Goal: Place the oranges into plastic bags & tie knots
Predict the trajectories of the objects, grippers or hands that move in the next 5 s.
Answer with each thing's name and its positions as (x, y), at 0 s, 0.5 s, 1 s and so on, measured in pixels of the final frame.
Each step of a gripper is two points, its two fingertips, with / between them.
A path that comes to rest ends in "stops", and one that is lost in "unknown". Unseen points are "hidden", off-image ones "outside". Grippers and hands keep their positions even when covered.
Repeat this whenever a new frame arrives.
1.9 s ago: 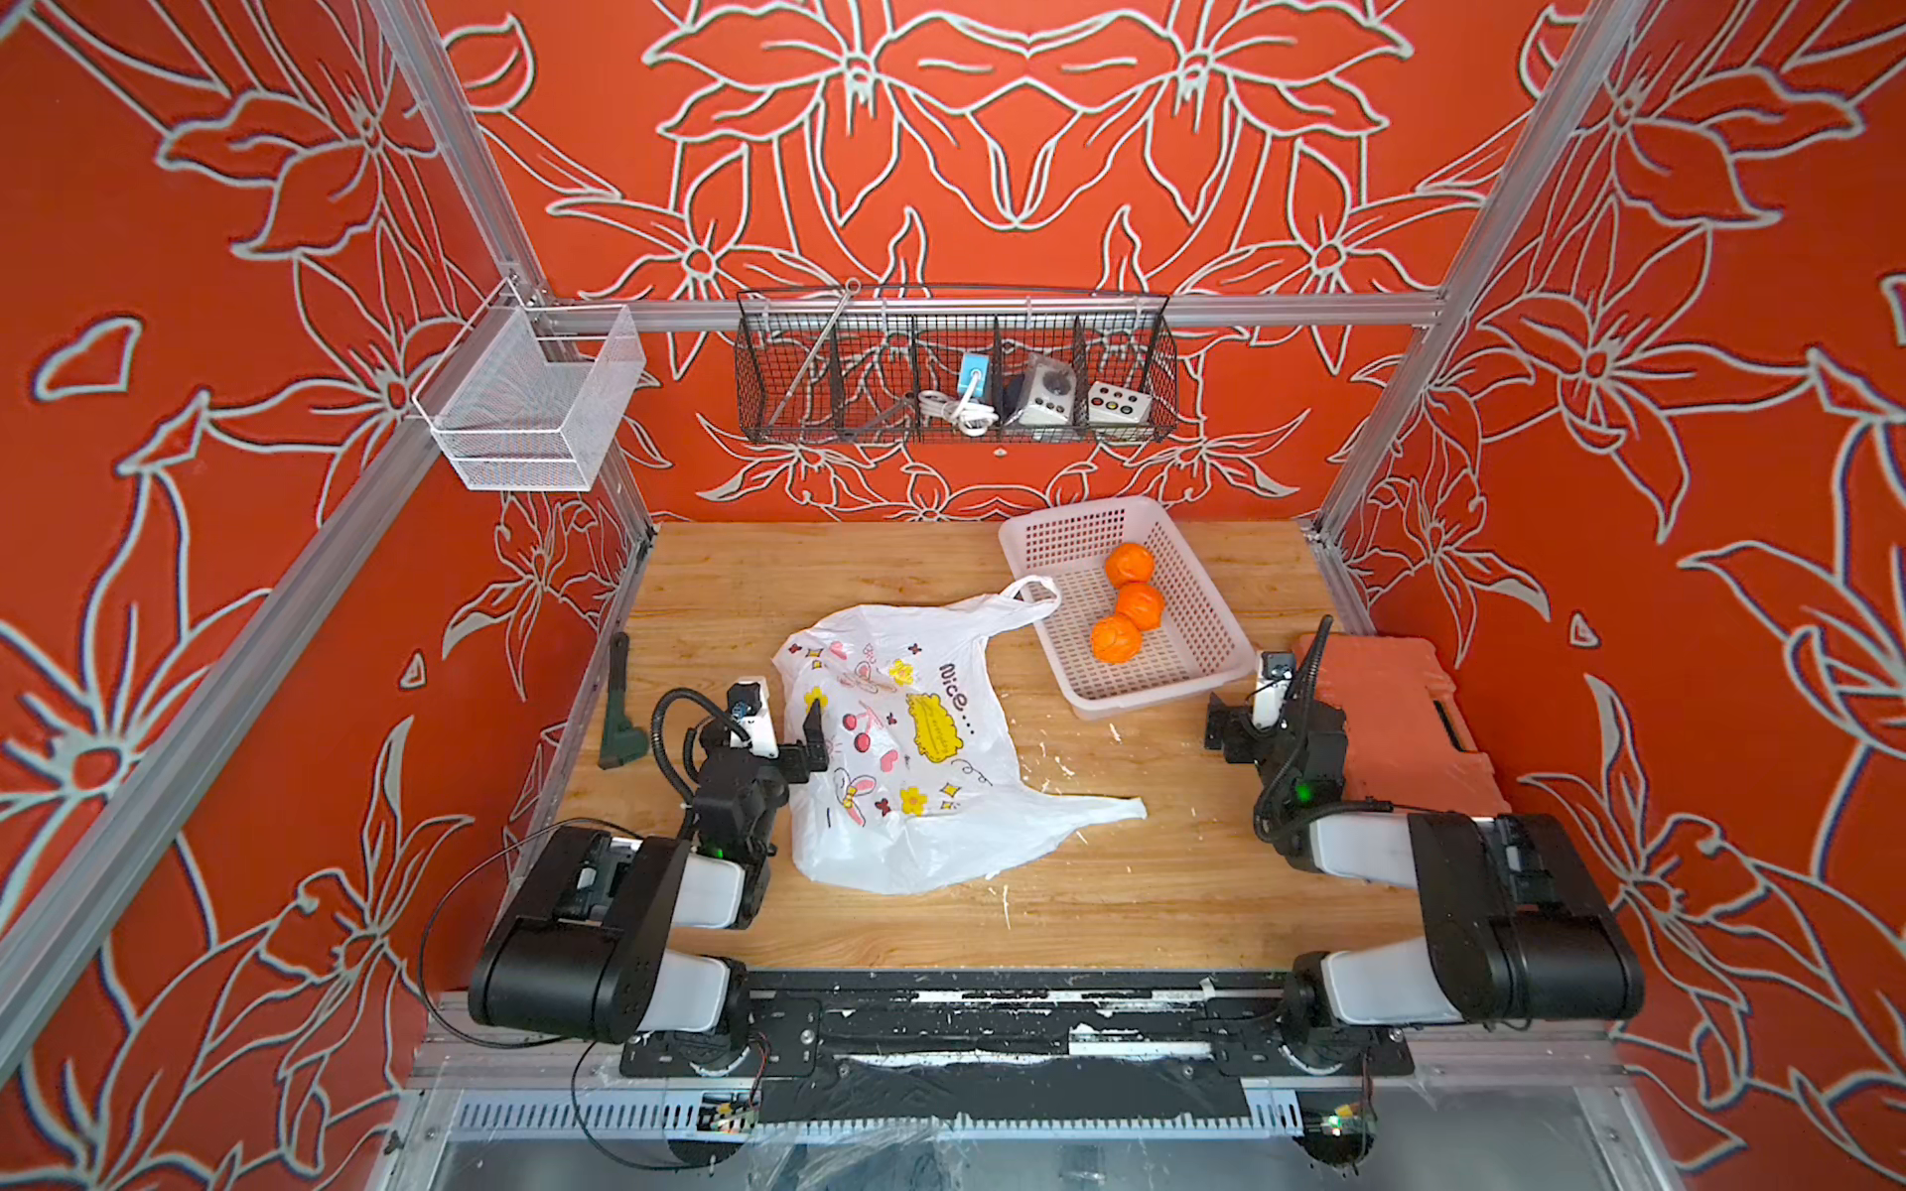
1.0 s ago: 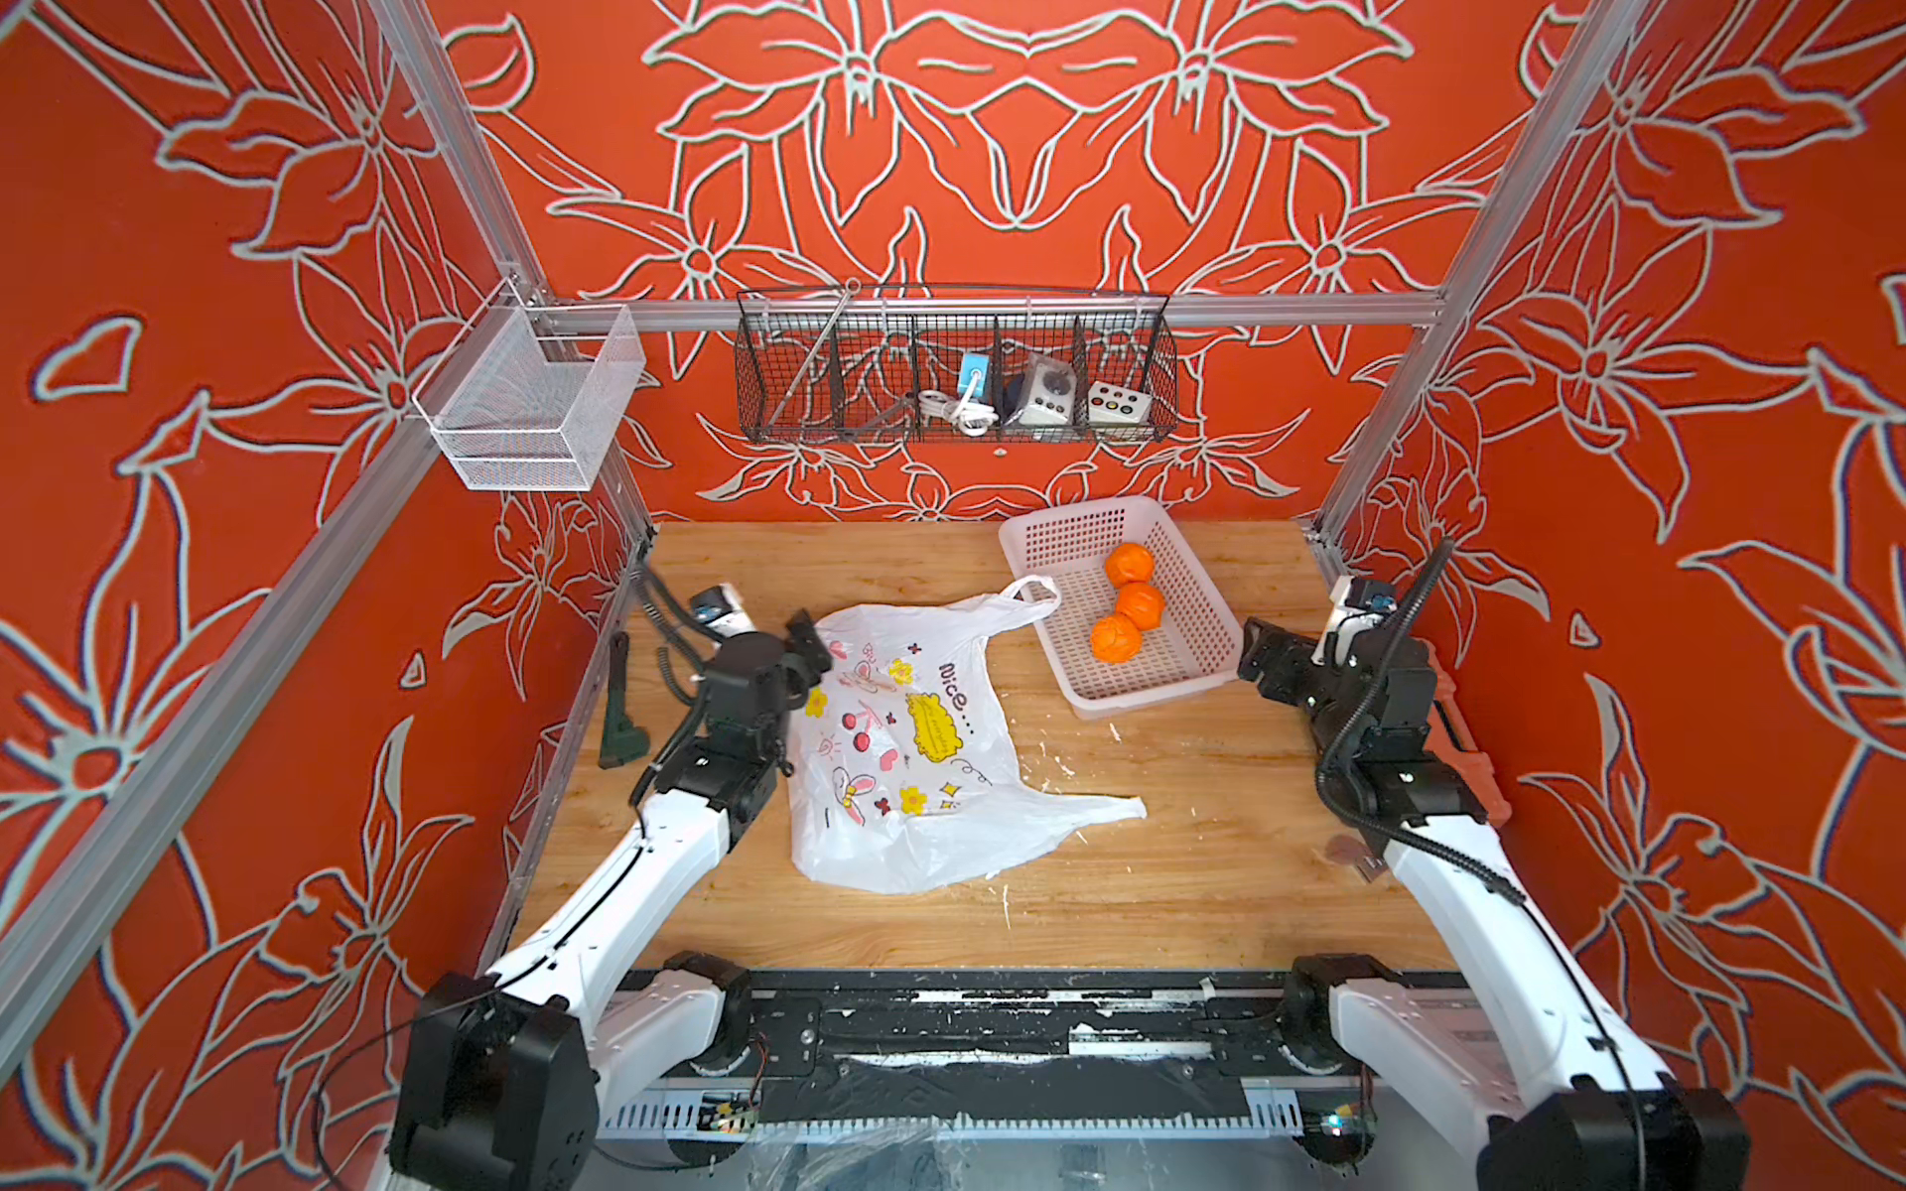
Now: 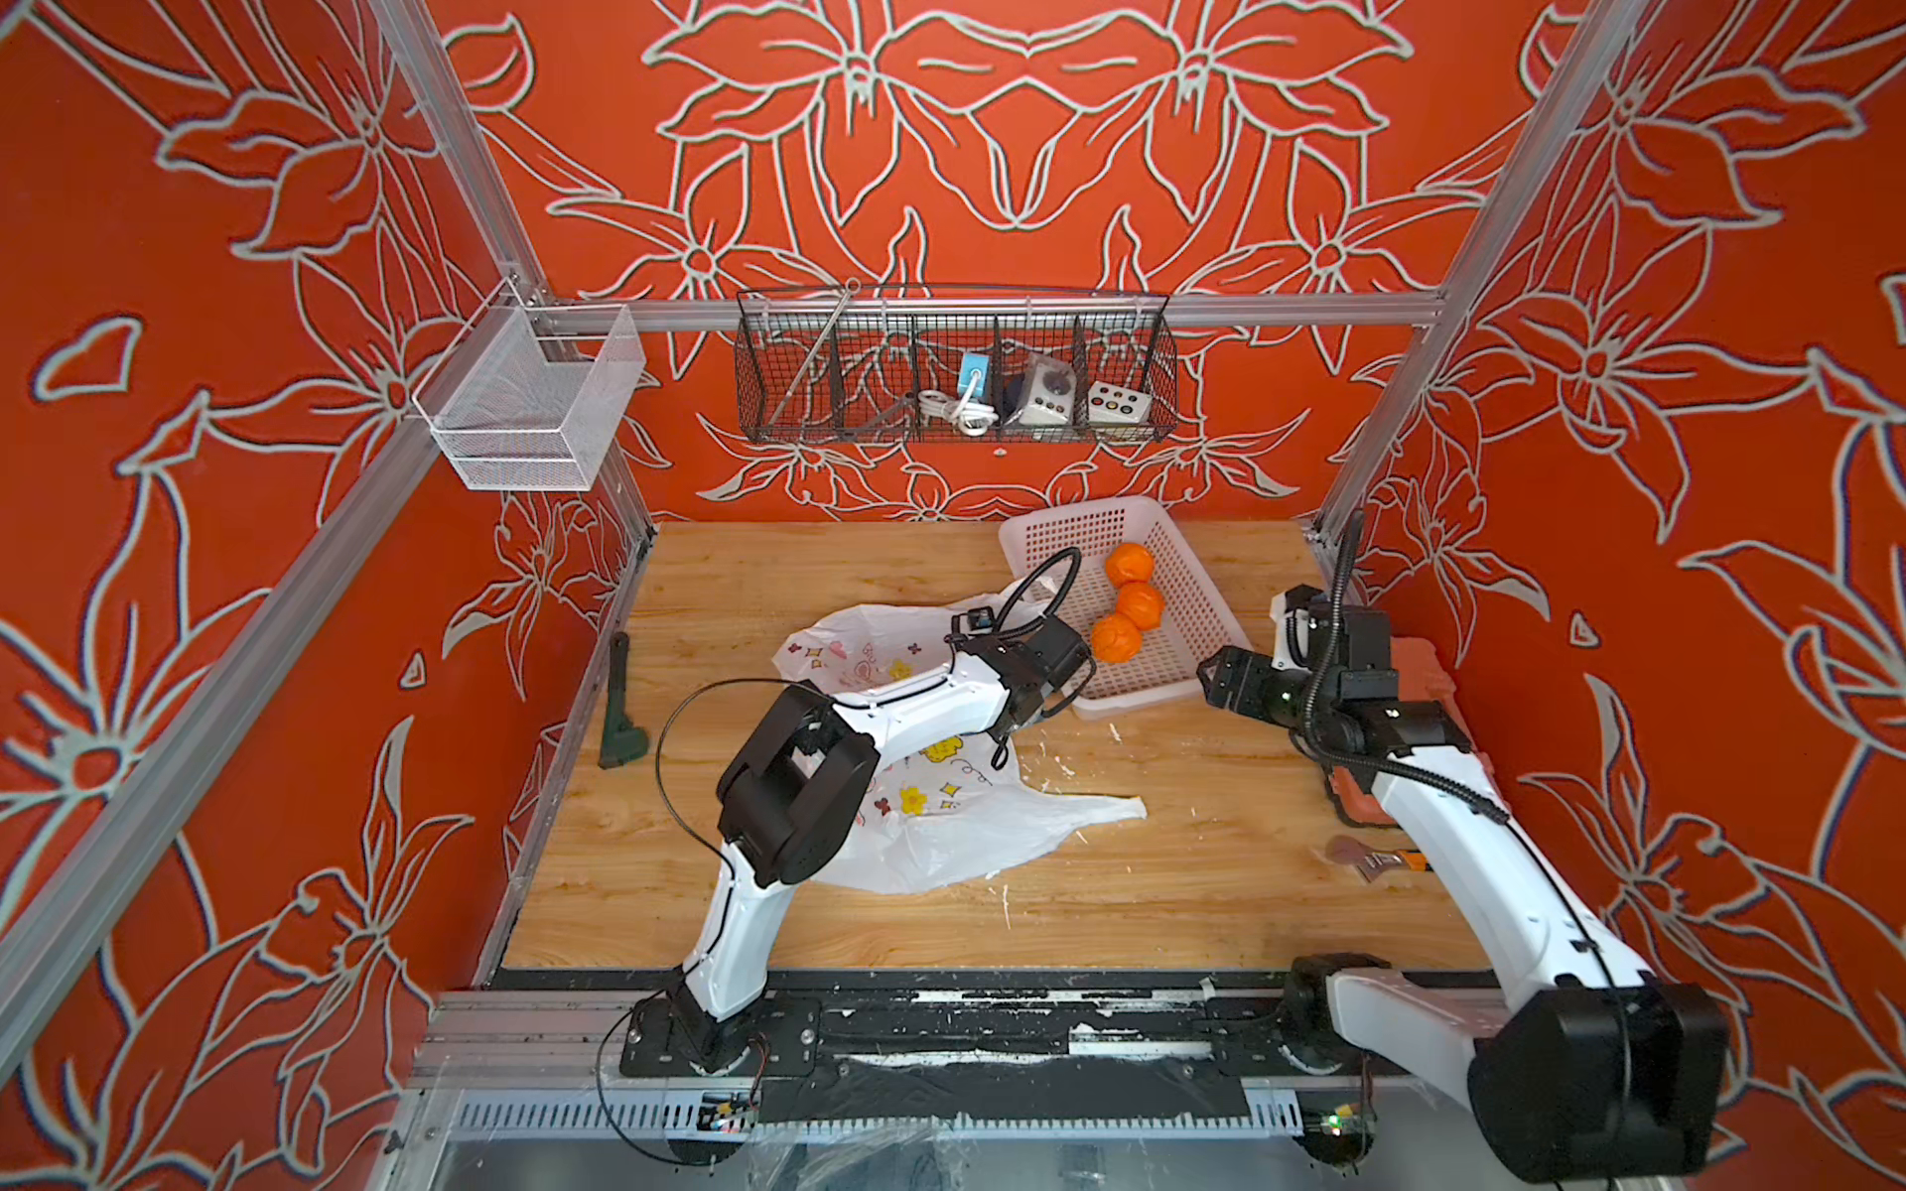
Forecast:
orange: (1114, 640) (1114, 640) (1114, 640) (1114, 640) (1114, 640) (1114, 640) (1112, 633) (1045, 664) hidden hidden hidden
robot's left gripper: (967, 704)/(1007, 697) (980, 704)/(982, 703) (980, 666)/(982, 667) (948, 652)/(950, 652) (957, 653)/(959, 654) (953, 652)/(955, 652) (963, 652)/(965, 653) (961, 640)/(963, 640) (966, 646)/(968, 646) (954, 649)/(956, 649) (978, 683)/(1040, 689)
robot's right gripper: (1199, 668)/(1259, 686) (1198, 662)/(1258, 681) (1179, 651)/(1235, 664) (1145, 629)/(1202, 637) (1104, 634)/(1161, 637) (1102, 636)/(1138, 637) (1120, 621)/(1156, 621) (982, 693)/(1012, 688) (907, 711)/(960, 705) (1028, 679)/(1073, 674) (1095, 676)/(1148, 676)

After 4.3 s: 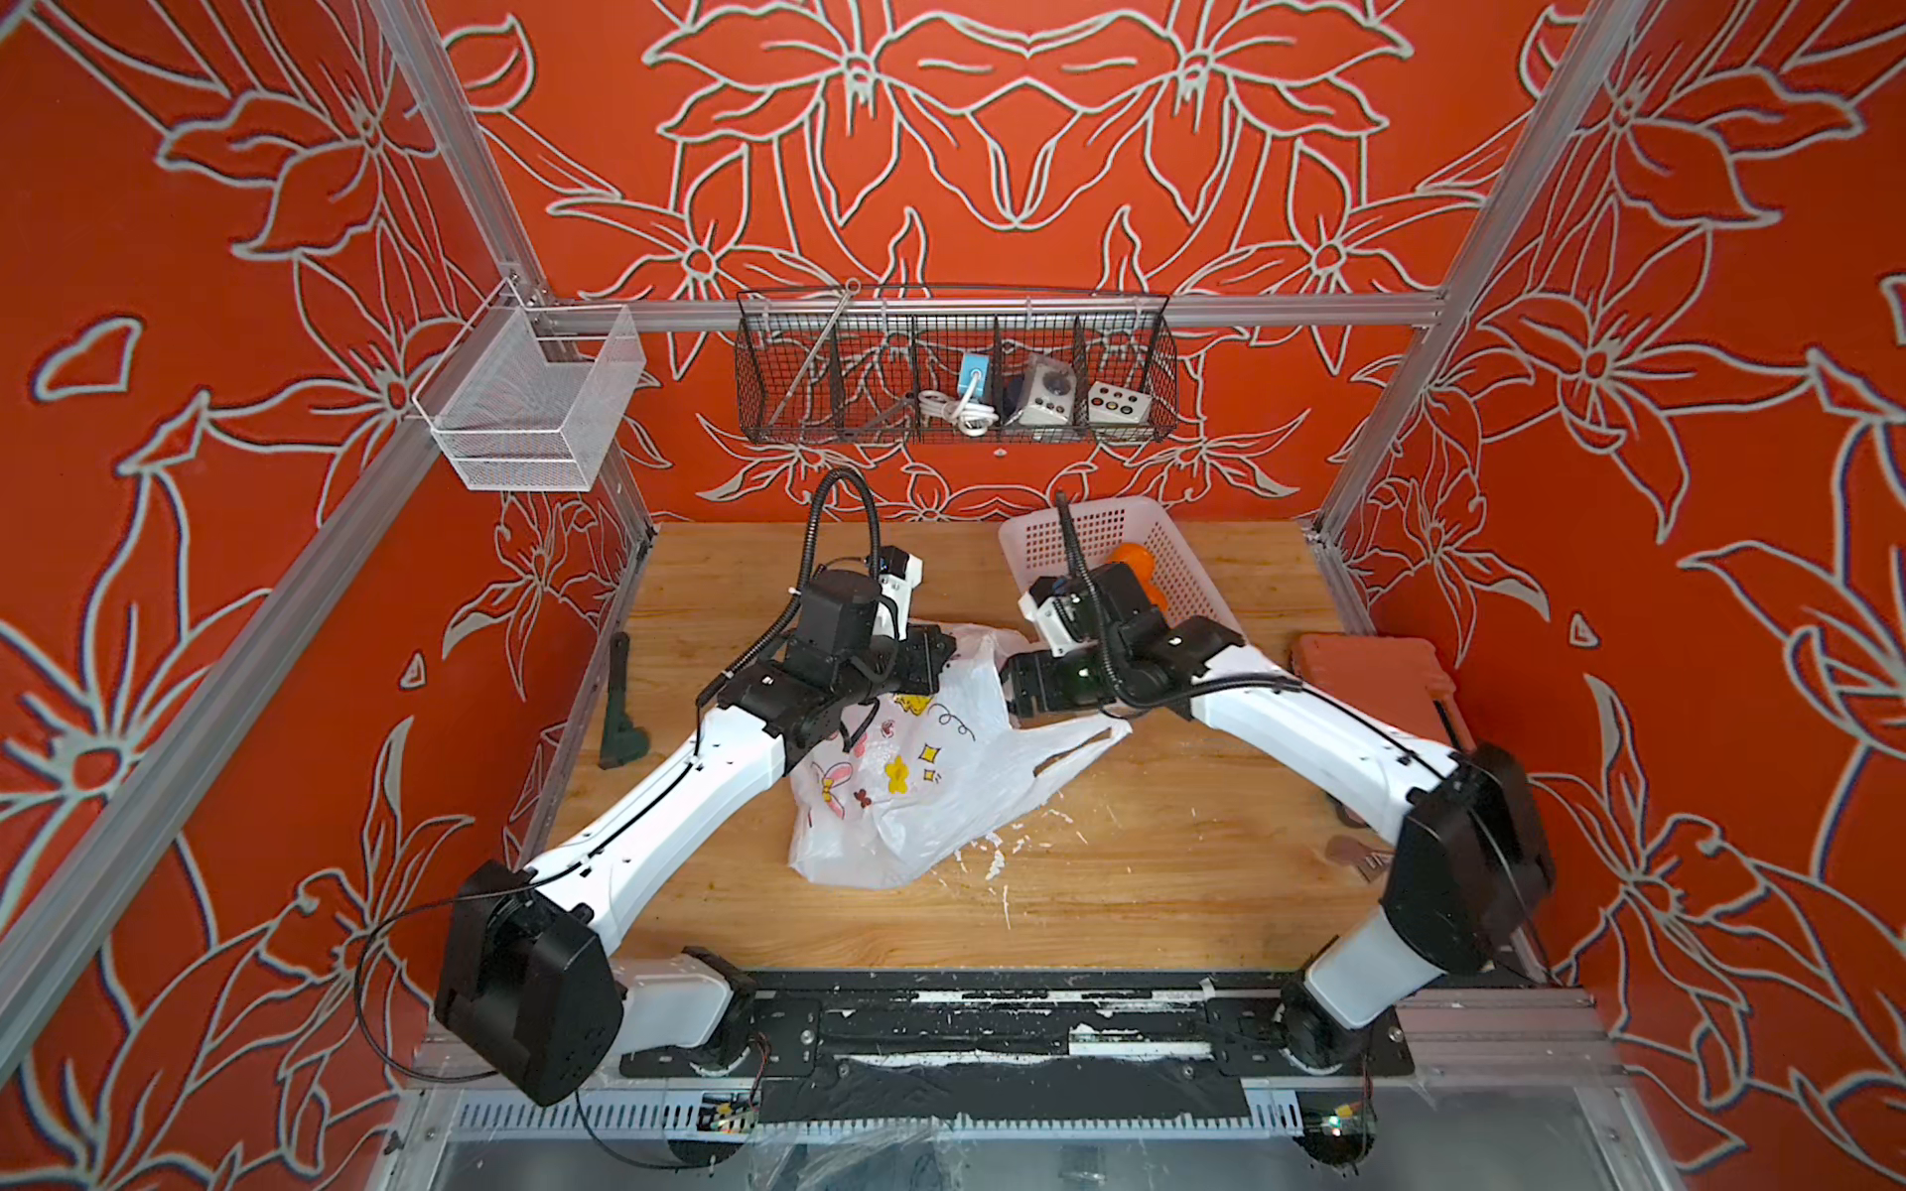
robot's left gripper: (952, 644)/(954, 644) (943, 649)/(986, 650) (981, 721)/(1050, 735) (962, 734)/(1018, 753) (963, 743)/(992, 754) (972, 739)/(974, 739) (956, 683)/(958, 683) (945, 671)/(947, 672) (953, 683)/(955, 684) stops
robot's right gripper: (987, 697)/(1033, 693) (1047, 687)/(1091, 683) (1138, 683)/(1198, 689) (1143, 705)/(1204, 711) (1140, 704)/(1199, 711) (1131, 706)/(1190, 713) (1123, 650)/(1184, 658) (1119, 606)/(1181, 614) (1119, 607)/(1162, 607) (1138, 599)/(1176, 600) (1025, 690)/(1055, 689)

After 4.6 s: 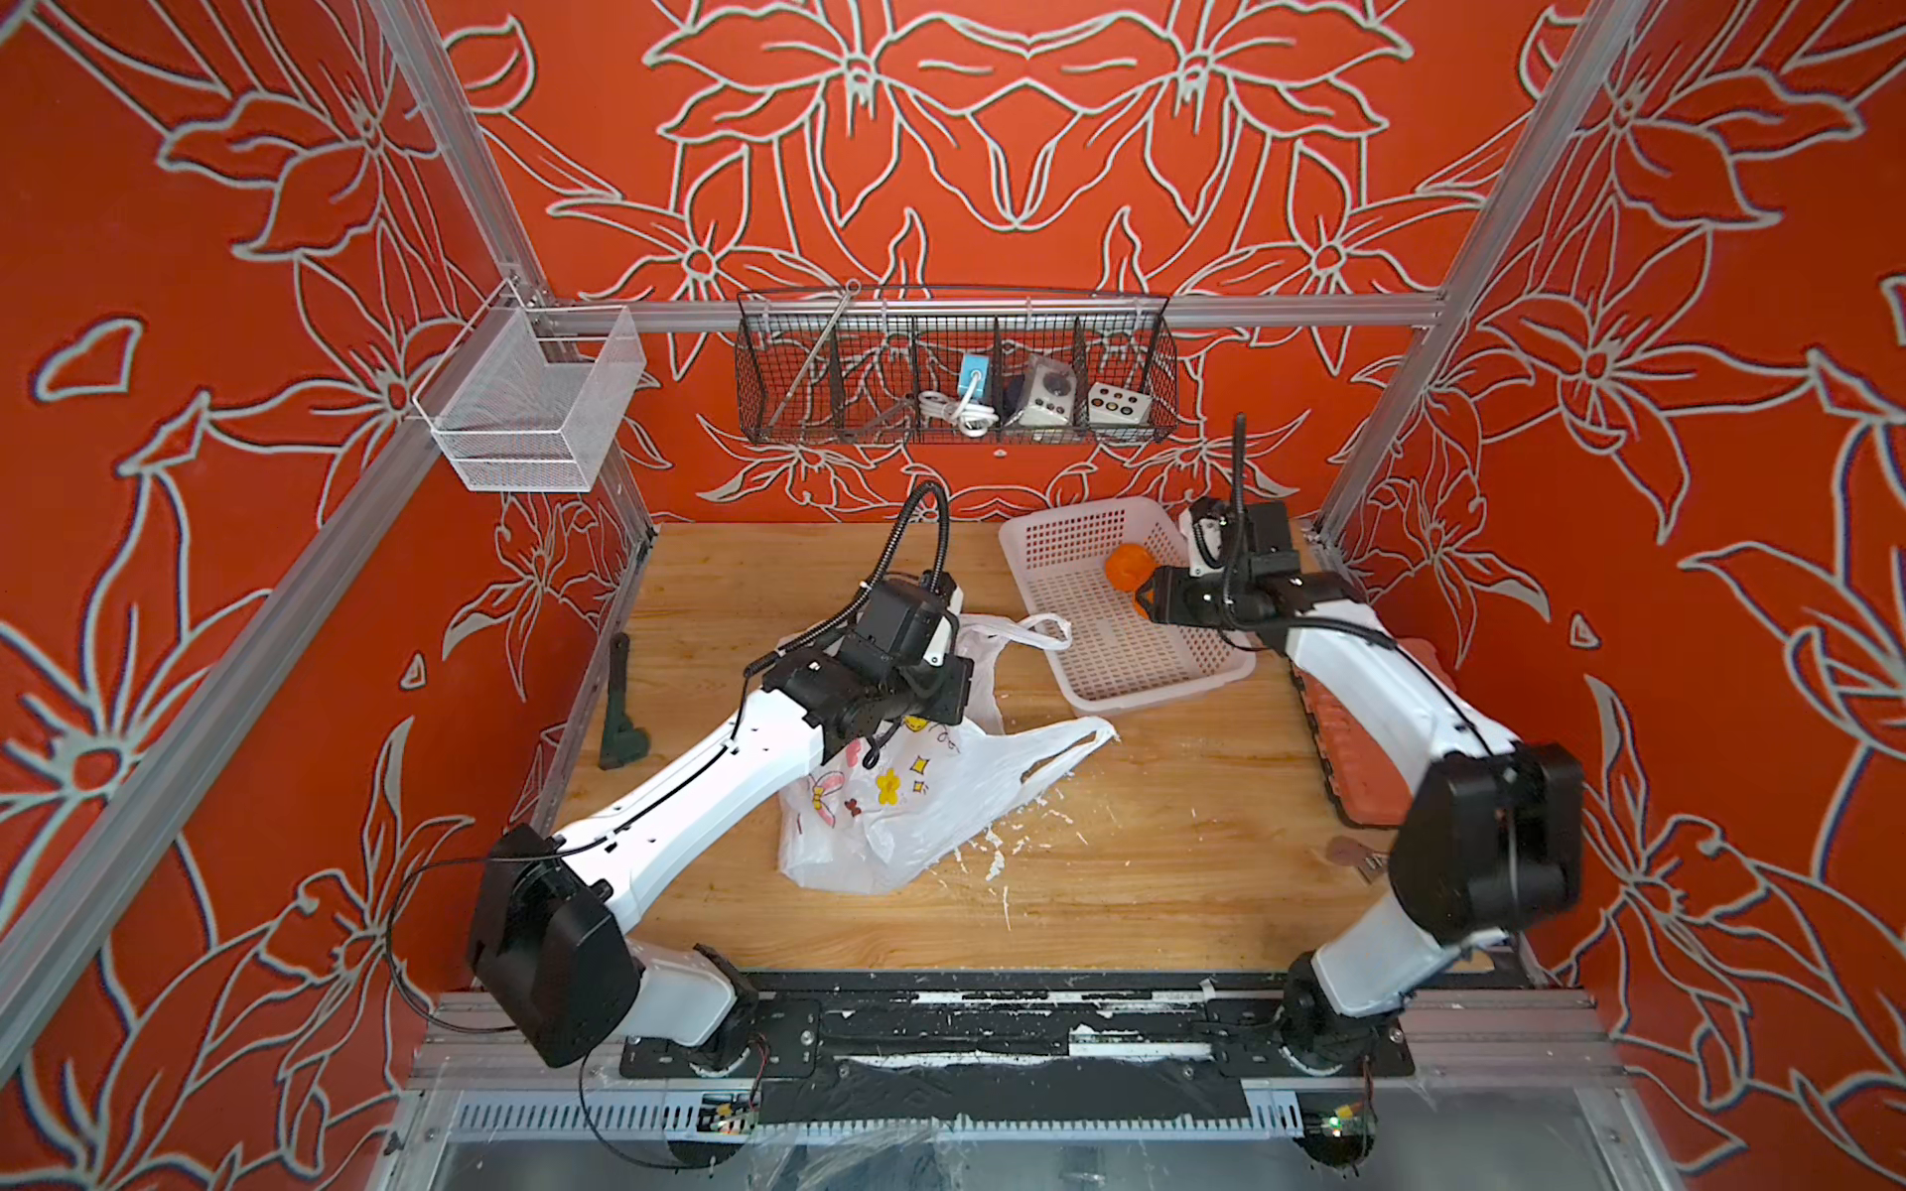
orange: (1129, 566) (1129, 566) (1129, 566) (1129, 566) hidden (1129, 566) (1130, 575) (1131, 592) (1080, 659) hidden hidden
robot's right gripper: (1137, 595)/(1174, 599) (998, 703)/(1027, 702) (911, 777)/(959, 777) (1021, 694)/(1061, 698) (1110, 590)/(1157, 600) (1106, 547)/(1158, 561) (1115, 550)/(1154, 564) (1127, 569)/(1154, 578) (1072, 650)/(1098, 657) (919, 738)/(945, 741) (960, 725)/(1006, 731)

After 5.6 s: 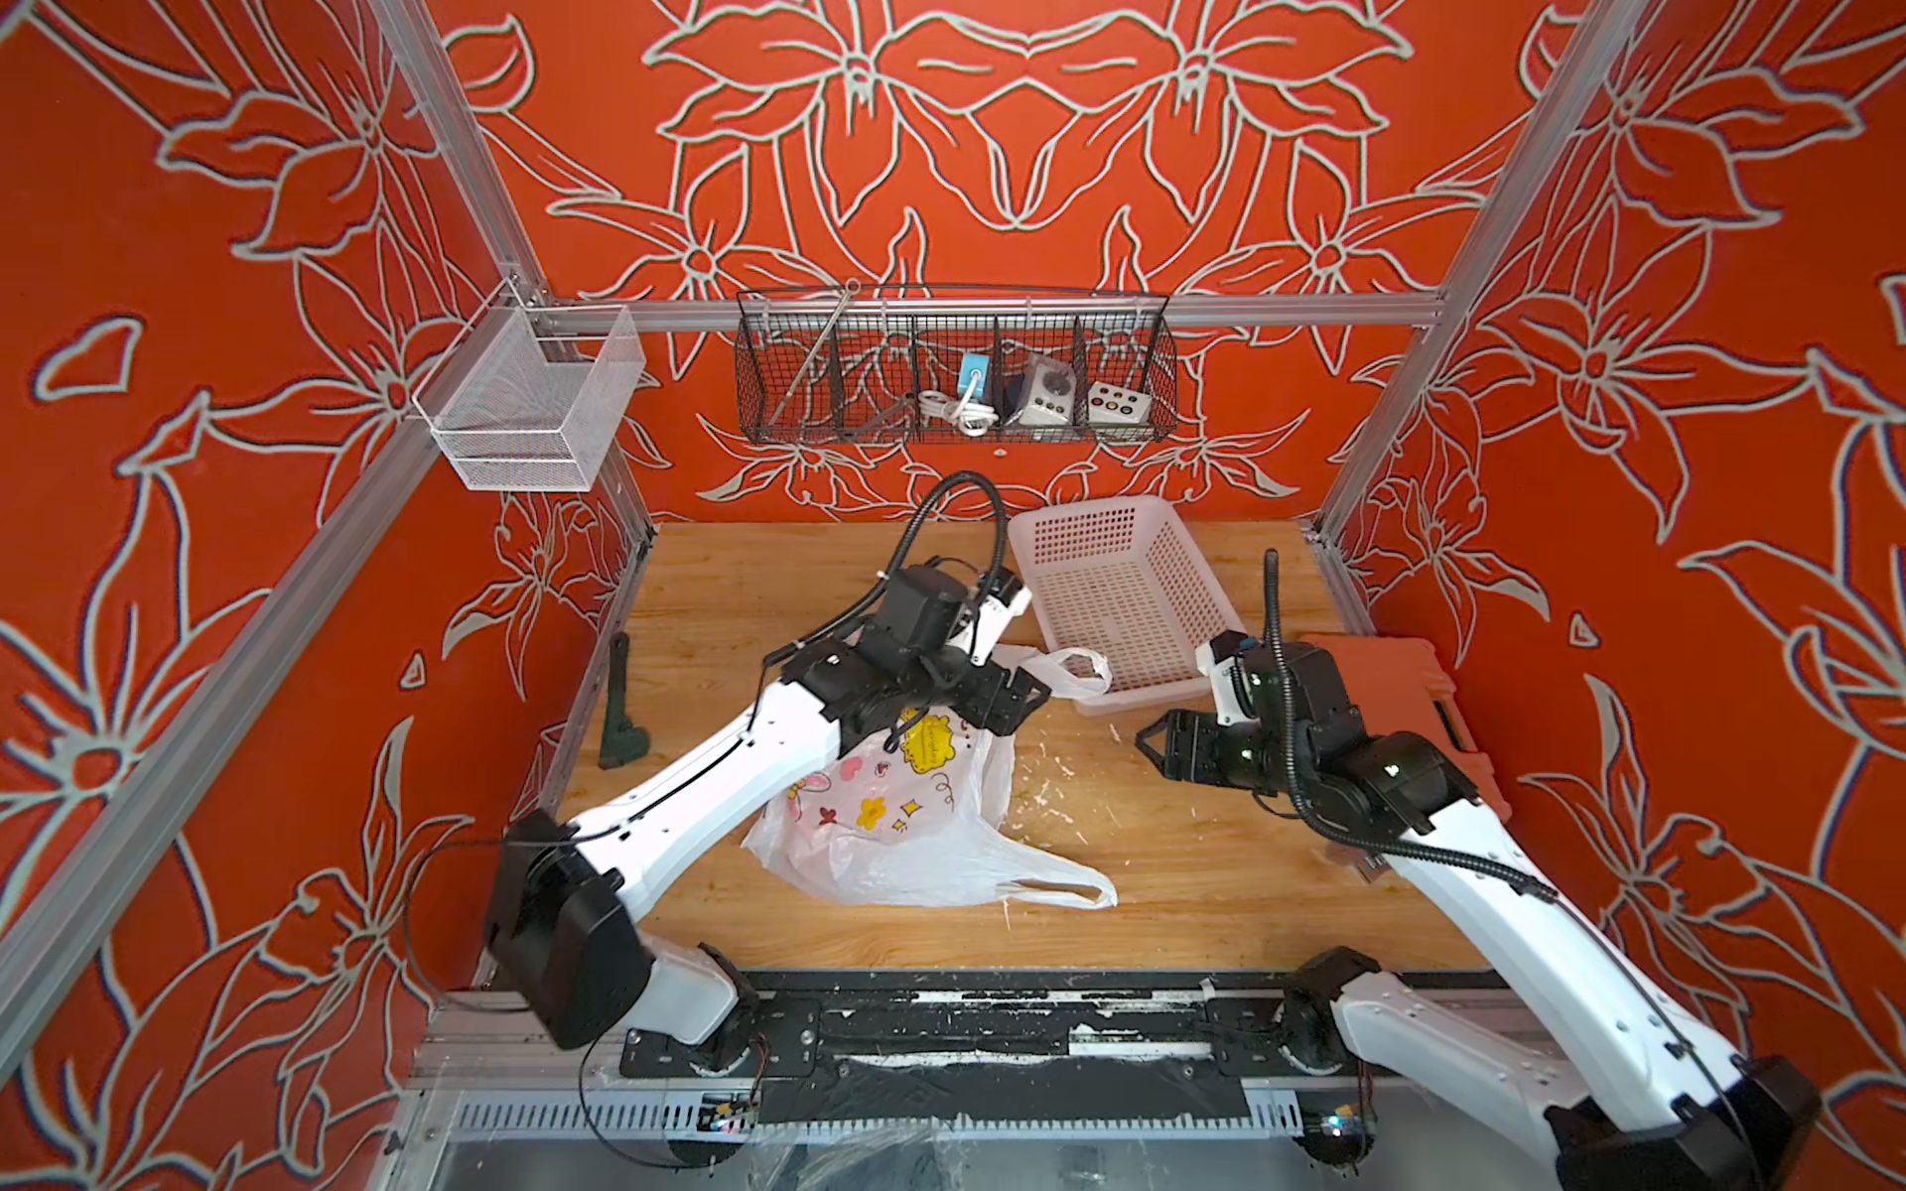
white printed plastic bag: (902, 783) (914, 780) (914, 780) (914, 780) (914, 777) (914, 756) (955, 729) (991, 749) (996, 773) stops
robot's left gripper: (995, 659)/(1047, 695) (1086, 622)/(1120, 679) (1103, 650)/(1106, 656) (1106, 649)/(1107, 651) (1103, 641)/(1104, 643) (1064, 574)/(1066, 576) (896, 428)/(899, 428) (836, 490)/(839, 490) (908, 583)/(910, 583) (916, 550)/(918, 550) (931, 550)/(933, 551)
robot's right gripper: (1139, 738)/(1185, 746) (1159, 779)/(1206, 786) (1138, 817)/(1179, 826) (1094, 856)/(1138, 861) (1091, 906)/(1119, 909) (1122, 819)/(1123, 819) (1160, 601)/(1162, 600) (1218, 564)/(1220, 563) (1157, 608)/(1179, 601) (1018, 589)/(1054, 559) (906, 659)/(924, 622)

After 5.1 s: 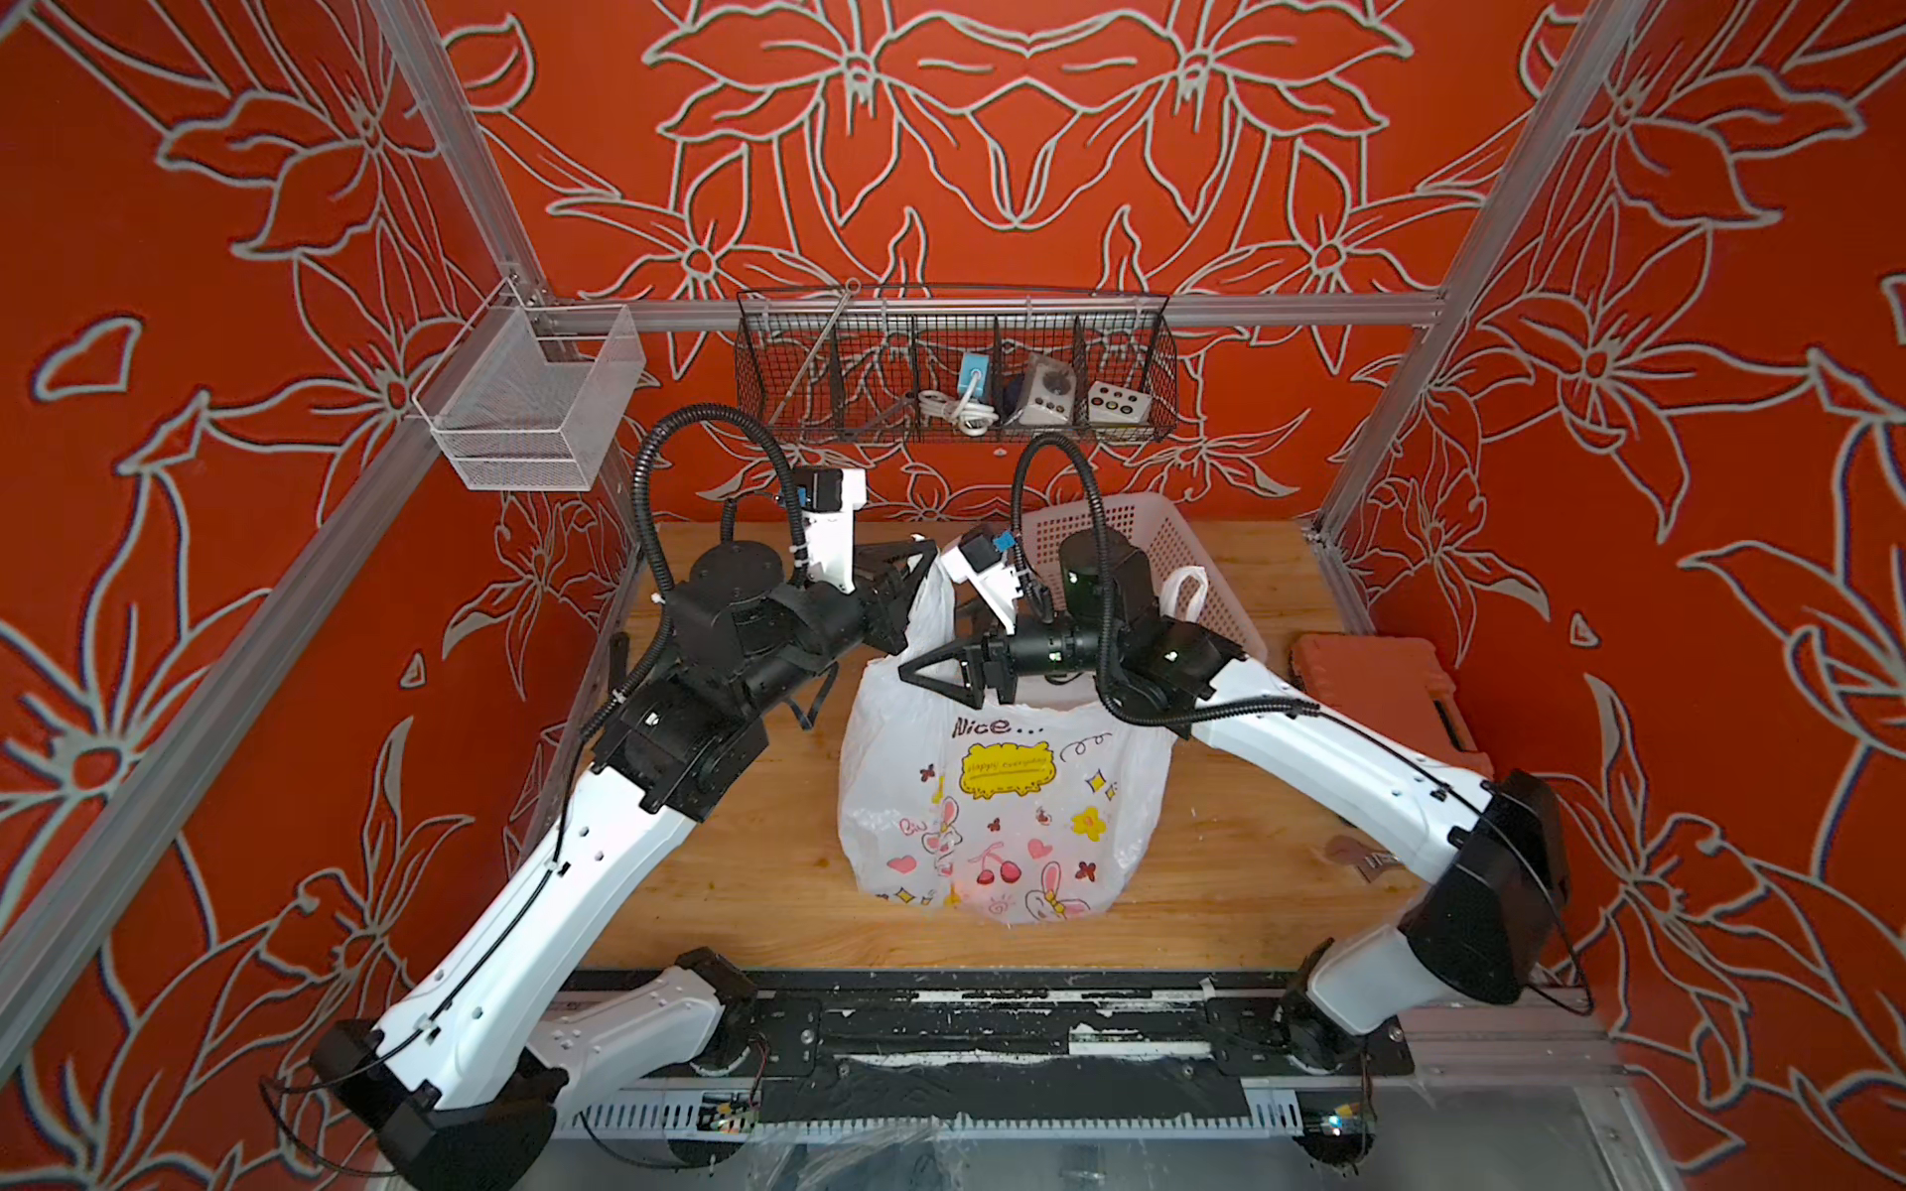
robot's left gripper: (932, 546)/(935, 547) (907, 532)/(935, 538) (895, 620)/(947, 639) (941, 636)/(955, 644) (938, 633)/(939, 634) (935, 629)/(937, 630) (940, 636)/(941, 637) (939, 645)/(941, 646) (948, 661)/(949, 662) (954, 675)/(956, 676) (955, 683)/(963, 689)
robot's right gripper: (902, 671)/(916, 639) (910, 681)/(910, 680) (912, 678)/(912, 677) (914, 680)/(915, 679) (917, 696)/(931, 684) (1120, 651)/(1162, 637) (1130, 701)/(1179, 694) (1119, 657)/(1121, 656) (1042, 663)/(1043, 662) (1001, 713)/(1002, 712) (993, 717)/(993, 716)

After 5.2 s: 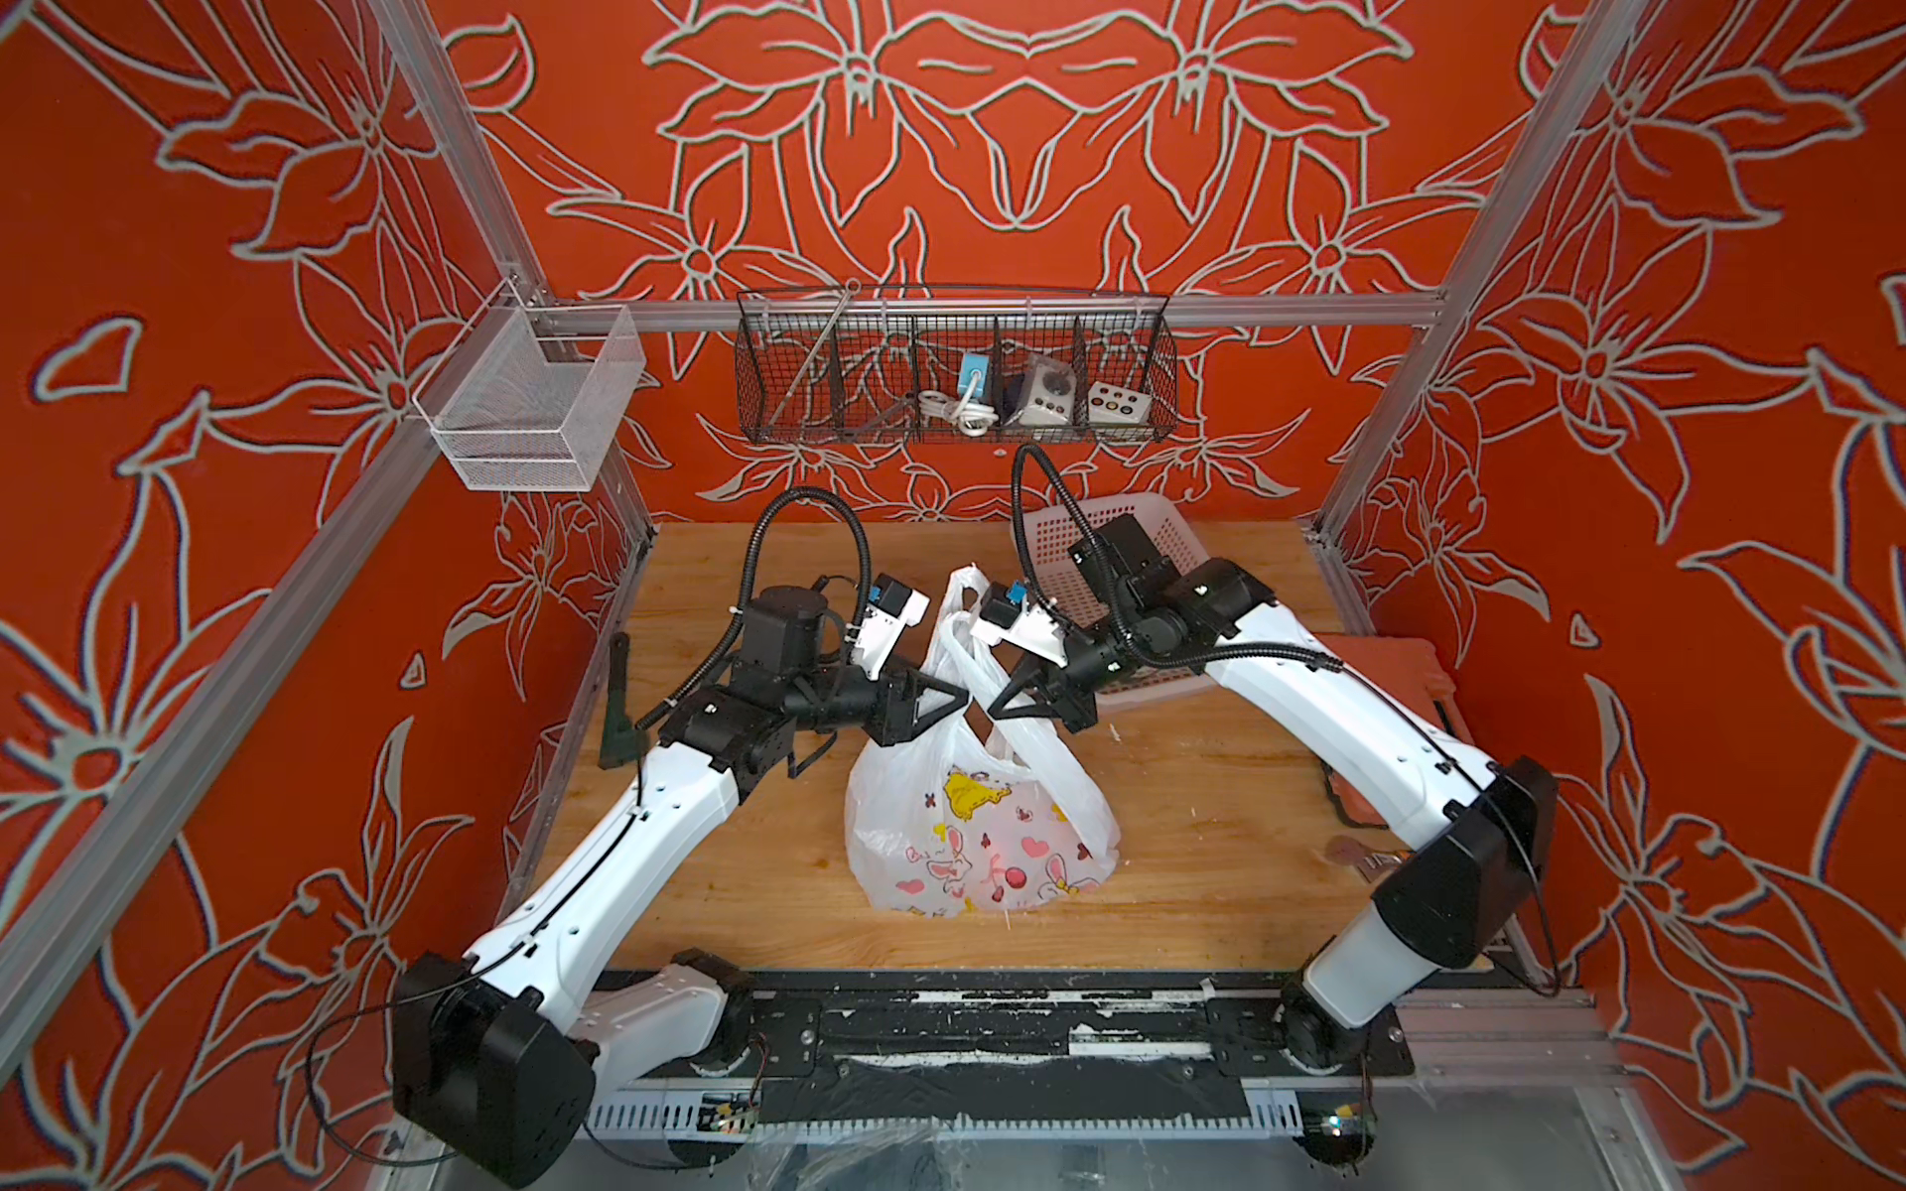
robot's right gripper: (990, 715)/(990, 713) (975, 729)/(975, 728) (968, 728)/(968, 727) (969, 732)/(970, 716) (1009, 642)/(1030, 618) (955, 583)/(978, 569) (951, 576)/(970, 565) (937, 578)/(962, 564) (954, 564)/(955, 563) (953, 565)/(984, 547) (924, 583)/(939, 576)

